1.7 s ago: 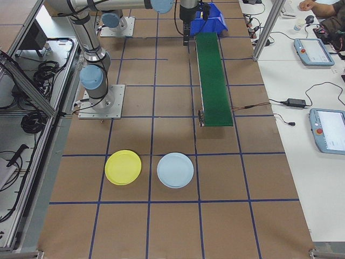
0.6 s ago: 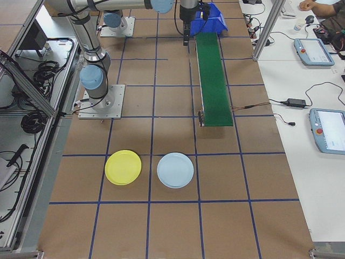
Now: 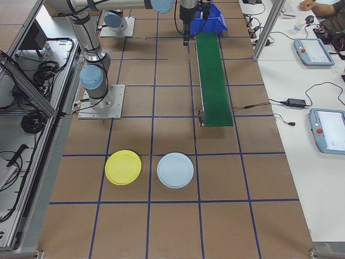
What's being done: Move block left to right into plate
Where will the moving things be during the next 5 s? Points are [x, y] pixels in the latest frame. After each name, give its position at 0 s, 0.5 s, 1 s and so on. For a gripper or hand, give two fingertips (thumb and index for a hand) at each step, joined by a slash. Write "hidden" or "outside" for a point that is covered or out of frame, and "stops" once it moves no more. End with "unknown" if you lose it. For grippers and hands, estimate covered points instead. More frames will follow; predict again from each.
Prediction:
yellow block: hidden hidden hidden hidden hidden hidden [208, 9] [209, 22] [209, 31] [209, 38] [209, 41]
robot's left gripper: [215, 2]/[211, 8] [214, 12]/[204, 15] [214, 14]/[202, 14] [215, 16]/[204, 14] [212, 21]/[204, 19] [211, 20]/[207, 20] [210, 7]/[207, 7] [213, 24]/[209, 24] [217, 35]/[204, 35] [219, 22]/[206, 23] [226, 8]/[214, 11]

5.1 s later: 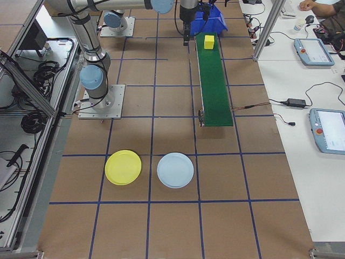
yellow block: [209, 42] [210, 45] [210, 49] [210, 52] [211, 55] [212, 59] [212, 62] [213, 66] [214, 69] [214, 73] [214, 77]
purple block: hidden hidden [217, 16] [215, 10] [212, 8] [210, 20] [208, 33] [208, 37] [208, 40] [209, 43] hidden
robot's left gripper: [228, 10]/[216, 12] [226, 22]/[215, 23] [221, 28]/[218, 28] [220, 13]/[216, 14] [216, 9]/[212, 9] [214, 34]/[210, 34] [216, 37]/[204, 36] [213, 21]/[200, 21] [197, 0]/[183, 2] outside/[190, 3] outside
robot's right gripper: [184, 35]/[184, 47] [184, 36]/[184, 47] [184, 36]/[184, 47] [184, 35]/[184, 47] [184, 35]/[184, 47] [184, 36]/[184, 47] [184, 36]/[184, 47] [185, 36]/[184, 47] [185, 37]/[185, 48] [190, 50]/[190, 62] [210, 77]/[211, 90]

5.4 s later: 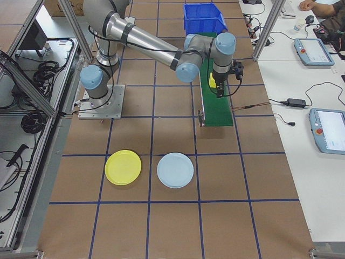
yellow block: [215, 80] [215, 84] [216, 89] [217, 93] [217, 97] [218, 102] [218, 107] [218, 113] [197, 125] [161, 141] [140, 154]
purple block: hidden [211, 53] [211, 56] [212, 59] hidden hidden hidden hidden hidden [215, 83] [215, 87]
human hand: [301, 4]/[299, 8] [302, 3]/[300, 7] [303, 3]/[301, 7] [304, 3]/[302, 6] [304, 3]/[302, 6] [303, 3]/[301, 7] [300, 3]/[297, 5] [296, 2]/[292, 2] stops
robot's right gripper: [216, 86]/[217, 100] [219, 90]/[218, 106] [221, 89]/[218, 104] [220, 89]/[218, 104] [219, 89]/[216, 105] [219, 92]/[216, 107] [219, 104]/[218, 112] [219, 111]/[219, 115] [197, 123]/[197, 127] [155, 141]/[154, 146] [130, 155]/[127, 162]

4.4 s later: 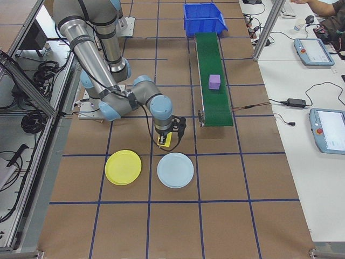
yellow block: [164, 139] [143, 152] [123, 165] stops
purple block: [215, 82] [215, 86] [216, 90] [216, 94] [217, 99] [218, 104] [219, 109] [219, 112] [218, 115] [212, 123] [198, 137]
human hand: [295, 2]/[291, 1] [295, 2]/[291, 1] [296, 2]/[292, 2] [296, 2]/[291, 1] [296, 2]/[292, 2] [301, 6]/[296, 6] [306, 10]/[300, 10] [307, 13]/[302, 12] stops
robot's right gripper: [161, 138]/[160, 142] [133, 154]/[130, 160] [124, 155]/[116, 171] [126, 154]/[118, 172] [168, 141]/[162, 159] [203, 123]/[199, 139] [216, 106]/[211, 121] [222, 112]/[218, 123] [221, 118]/[219, 123] [212, 123]/[211, 128] [187, 149]/[186, 155]

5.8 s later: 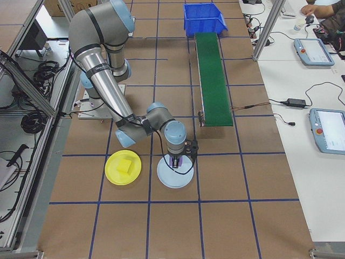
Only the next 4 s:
robot's right gripper: [173, 157]/[171, 171] [168, 159]/[166, 177] [173, 134]/[169, 151] [179, 86]/[177, 100] [183, 47]/[181, 58] [186, 34]/[184, 45] stops

